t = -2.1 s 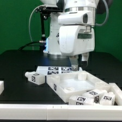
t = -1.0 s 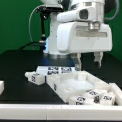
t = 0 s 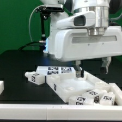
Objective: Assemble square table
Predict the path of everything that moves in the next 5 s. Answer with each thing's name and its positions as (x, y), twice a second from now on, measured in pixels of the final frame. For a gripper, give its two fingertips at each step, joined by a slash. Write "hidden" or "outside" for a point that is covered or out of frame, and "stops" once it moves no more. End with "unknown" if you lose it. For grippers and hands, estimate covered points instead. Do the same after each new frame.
white table leg with tags: (83, 101) (83, 101) (83, 101) (83, 101) (83, 101) (76, 101) (69, 102) (66, 101) (62, 101) (59, 101) (57, 101)
gripper: (82, 77)/(101, 74) (74, 83)/(95, 80) (67, 88)/(92, 84) (60, 98)/(85, 94) (57, 100)/(81, 97) (53, 103)/(76, 99) (42, 103)/(66, 99) (31, 103)/(55, 98) (26, 102)/(50, 98) (34, 101)/(58, 97) (31, 103)/(56, 100)

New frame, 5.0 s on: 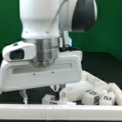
white table leg with tags: (57, 101) (41, 100) (38, 100) (43, 99) (47, 99) (47, 99) (48, 99) (44, 96) (33, 86) (25, 76) (18, 67)
gripper: (31, 103)/(56, 100) (4, 100)/(29, 96) outside/(23, 95) (18, 97)/(40, 93) (21, 97)/(43, 92) (28, 101)/(48, 95) (32, 104)/(49, 98) (32, 100)/(42, 98) (12, 80)/(22, 78) (12, 78)/(21, 76) (5, 68)/(12, 66)

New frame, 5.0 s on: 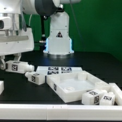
white table leg with tags: (18, 67) (15, 66) (14, 66) (13, 67) (13, 69) (14, 72) (14, 75) stops
gripper: (5, 68)/(12, 66) (3, 69)/(6, 66) (3, 70)/(6, 67) (1, 71)/(3, 67) (3, 78)/(4, 74) (4, 79)/(5, 74) (4, 68)/(8, 61) (18, 62)/(28, 56) (16, 65)/(25, 58) (46, 68)/(62, 63) (47, 70)/(64, 65)

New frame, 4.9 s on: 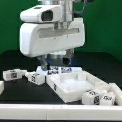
white table leg with tags: (108, 99) (108, 99) (108, 99) (108, 99) (108, 99) (108, 99) (108, 99) (108, 99) (108, 99) (103, 98) (103, 94)
white table leg with tags: (93, 97) (93, 97) (93, 97) (93, 97) (93, 97) (93, 97) (93, 97) (93, 97) (93, 97) (86, 98) (83, 98)
white table leg with tags: (35, 78) (35, 78) (35, 78) (35, 78) (35, 78) (35, 78) (35, 78) (35, 78) (35, 78) (33, 78) (32, 78)
white square tabletop: (77, 85) (77, 85) (77, 85) (77, 85) (77, 85) (77, 85) (77, 85) (77, 85) (77, 85) (73, 84) (71, 83)
gripper: (47, 70)/(64, 65) (68, 71)/(89, 68) (89, 78)/(112, 76) (96, 84)/(120, 83) (98, 88)/outside (97, 95)/(121, 94) (96, 100)/(120, 99) (95, 103)/(119, 101) (89, 104)/(114, 102) (91, 106)/(112, 104) (98, 105)/(108, 104)

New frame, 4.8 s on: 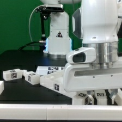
white table leg with tags: (101, 97) (106, 90) (107, 77) (111, 65) (112, 60) (109, 63) (109, 68) (109, 73) (106, 74) stops
gripper: (96, 105)/(107, 105) (101, 100)/(112, 99) (105, 74)/(115, 73) (110, 67)/(120, 66) (112, 62)/(121, 61) (107, 65)/(115, 64) (107, 68)/(115, 67) (110, 76)/(117, 75) (107, 78)/(114, 77) (102, 73)/(116, 71) (96, 63)/(113, 61)

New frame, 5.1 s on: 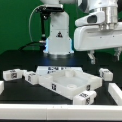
white table leg with tags: (14, 75) (14, 75) (14, 75) (14, 75) (14, 75) (14, 75) (14, 75) (14, 75) (10, 73) (8, 73) (8, 73)
white table leg with tags: (84, 99) (84, 99) (84, 99) (84, 99) (84, 99) (84, 99) (84, 99) (84, 99) (89, 95) (93, 90) (98, 78)
white table leg with tags: (32, 78) (32, 78) (32, 78) (32, 78) (32, 78) (32, 78) (32, 78) (32, 78) (29, 76) (27, 74) (27, 74)
white square tabletop: (71, 83) (71, 83) (71, 83) (71, 83) (71, 83) (71, 83) (71, 83) (71, 83) (67, 82) (63, 80) (63, 80)
gripper: (97, 64)/(114, 61) (91, 68)/(109, 65) (89, 72)/(110, 68) (74, 87)/(95, 83) (71, 90)/(94, 86) (71, 93)/(96, 91) (68, 97)/(93, 96) (71, 101)/(93, 101) (78, 101)/(89, 101) (87, 91)/(98, 90) (92, 80)/(103, 80)

